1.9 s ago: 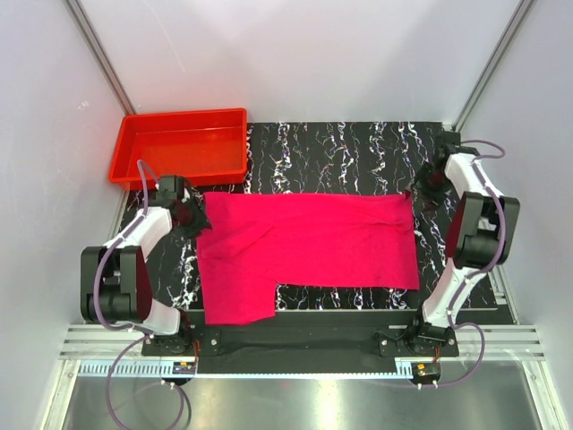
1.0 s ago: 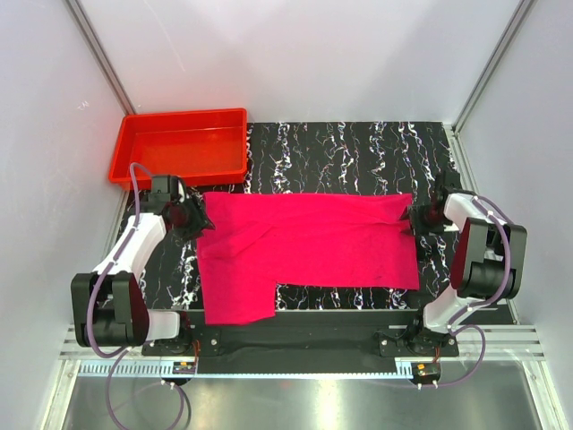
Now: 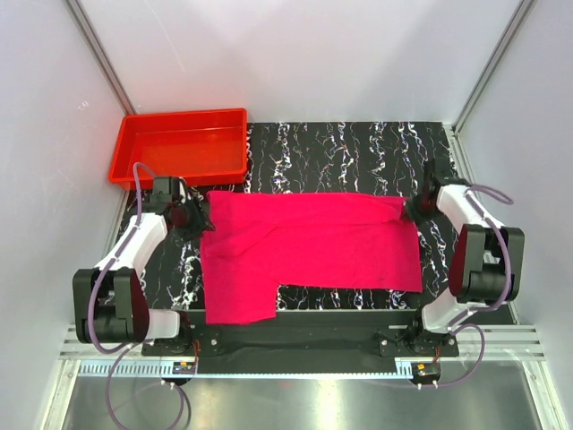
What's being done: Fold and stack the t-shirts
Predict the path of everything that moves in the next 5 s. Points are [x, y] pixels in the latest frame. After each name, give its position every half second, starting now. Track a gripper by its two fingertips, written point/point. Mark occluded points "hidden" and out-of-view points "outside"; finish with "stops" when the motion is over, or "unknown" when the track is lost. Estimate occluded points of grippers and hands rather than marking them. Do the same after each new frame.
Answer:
robot's left gripper: [204, 234]/[214, 228] [203, 236]/[215, 230] [210, 244]/[223, 239] [208, 245]/[224, 238] [213, 236]/[227, 230] [213, 235]/[226, 230] [215, 241]/[226, 236] [215, 247]/[223, 242] stops
robot's right gripper: [404, 219]/[404, 219] [403, 233]/[403, 233] [408, 231]/[408, 231] [400, 231]/[407, 239] [409, 199]/[416, 205] [408, 215]/[415, 220] [408, 216]/[416, 221] [416, 212]/[416, 212] [420, 201]/[426, 204] [420, 204]/[423, 205] [420, 205]/[420, 205]

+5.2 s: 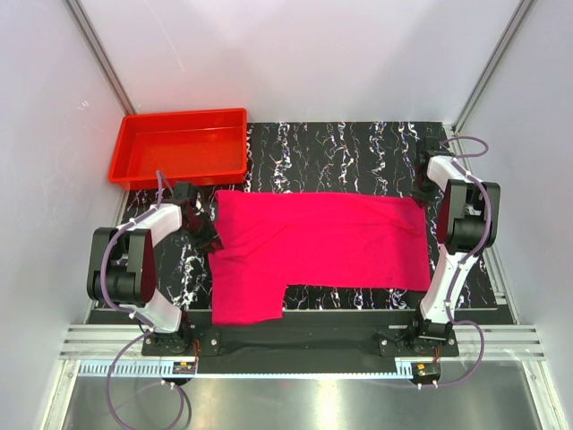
robot's left gripper: [215, 251]/[221, 247] [215, 251]/[221, 247] [211, 250]/[219, 245] [197, 239]/[217, 231] [228, 243]/[247, 245] [243, 232]/[256, 235] [258, 240]/[259, 240] [250, 223]/[250, 223] [244, 244]/[259, 249] [249, 242]/[249, 242] [228, 211]/[233, 212]
robot's right gripper: [423, 206]/[423, 206] [430, 200]/[430, 200] [425, 211]/[427, 212] [417, 197]/[438, 206] [347, 222]/[364, 229] [335, 240]/[350, 246] stops

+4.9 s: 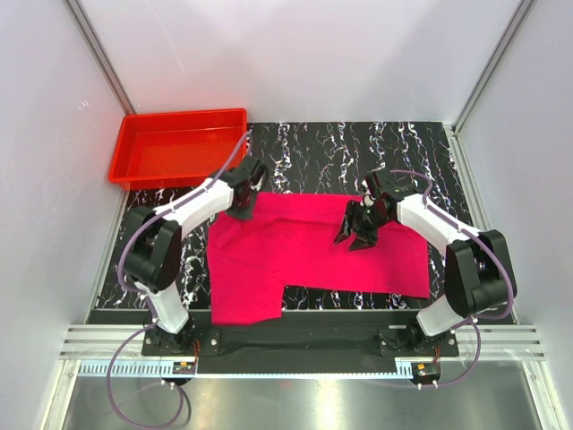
robot's left gripper: [239, 218]/[239, 218] [231, 205]/[241, 207] [246, 223]/[253, 225] [249, 226]/[260, 229] [255, 227]/[256, 227] [255, 226]/[255, 226] [254, 221]/[254, 221] [255, 219]/[255, 219] [257, 222]/[257, 222] [264, 232]/[264, 232] [271, 251]/[271, 251]
robot's right gripper: [335, 243]/[348, 249] [338, 249]/[352, 255] [352, 244]/[363, 247] [369, 237]/[379, 242] [392, 223]/[400, 228] [409, 224]/[419, 234] [407, 231]/[413, 241] [410, 232]/[415, 240] [418, 234]/[418, 234] [418, 242]/[418, 242] [416, 242]/[416, 242]

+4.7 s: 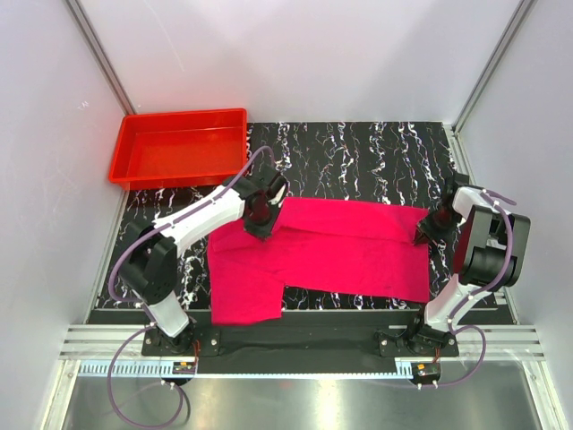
robot's left gripper: [264, 240]/[264, 240] [274, 251]/[276, 251] [247, 236]/[265, 239] [210, 243]/[228, 235] [218, 250]/[234, 240] [225, 250]/[239, 239] [223, 251]/[235, 236] [204, 230]/[217, 221] [223, 236]/[233, 230] stops
robot's right gripper: [416, 244]/[416, 244] [416, 242]/[416, 242] [414, 240]/[419, 245] [380, 225]/[392, 232] [380, 225]/[392, 232] [380, 224]/[392, 231] [380, 225]/[392, 232] [315, 229]/[321, 231] [280, 245]/[287, 248] [281, 253]/[289, 256] [277, 255]/[284, 257]

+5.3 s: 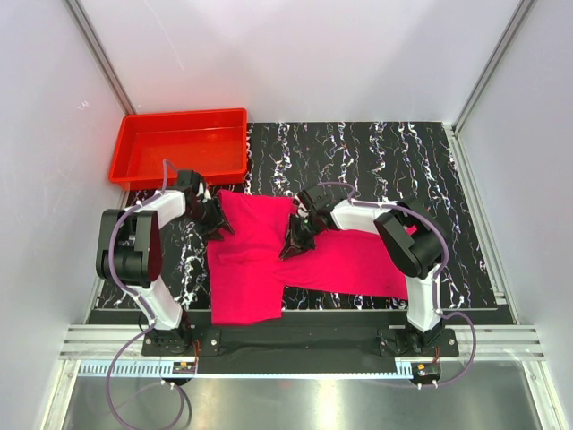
robot's left gripper: [223, 238]/[233, 232] [222, 238]/[232, 232] [221, 237]/[231, 232] [209, 232]/[226, 224] [216, 264]/[228, 254] [218, 257]/[229, 247] [221, 256]/[231, 246] [229, 255]/[229, 255] [217, 261]/[224, 254] [200, 198]/[220, 187] [208, 188]/[225, 179]
robot's right gripper: [282, 258]/[282, 258] [268, 251]/[268, 251] [272, 243]/[272, 243] [273, 239]/[273, 239] [275, 242]/[275, 242] [275, 244]/[275, 244] [276, 245]/[276, 245] [275, 245]/[275, 245] [284, 254]/[286, 255] [321, 215]/[339, 223] [411, 196]/[424, 207]

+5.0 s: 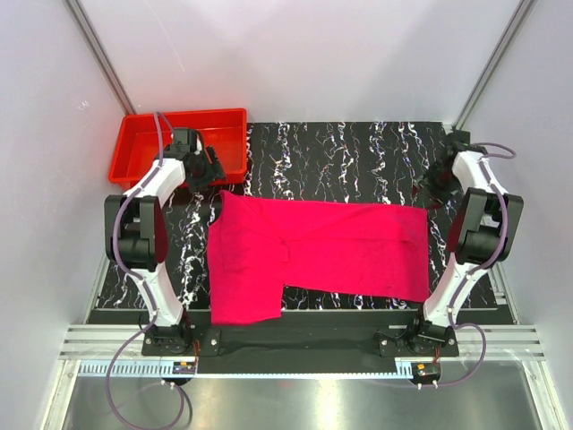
pink t-shirt: [310, 254] [310, 254] [310, 254] [310, 254] [310, 252] [311, 244] [313, 242] stops
robot's left gripper: [208, 188]/[225, 179] [212, 191]/[229, 182] [219, 193]/[231, 186] [223, 198]/[231, 194] [222, 196]/[222, 196] [215, 191]/[215, 191] [192, 195]/[210, 184] [224, 216]/[236, 208] [235, 219]/[247, 211] [235, 223]/[247, 215] [235, 224]/[246, 217]
robot's right gripper: [414, 197]/[427, 208] [418, 207]/[431, 217] [416, 209]/[428, 218] [415, 209]/[428, 219] [422, 213]/[422, 213] [423, 198]/[423, 198] [425, 182]/[443, 194] [413, 209]/[421, 222] [412, 209]/[413, 224] [417, 210]/[416, 216] [417, 212]/[415, 223]

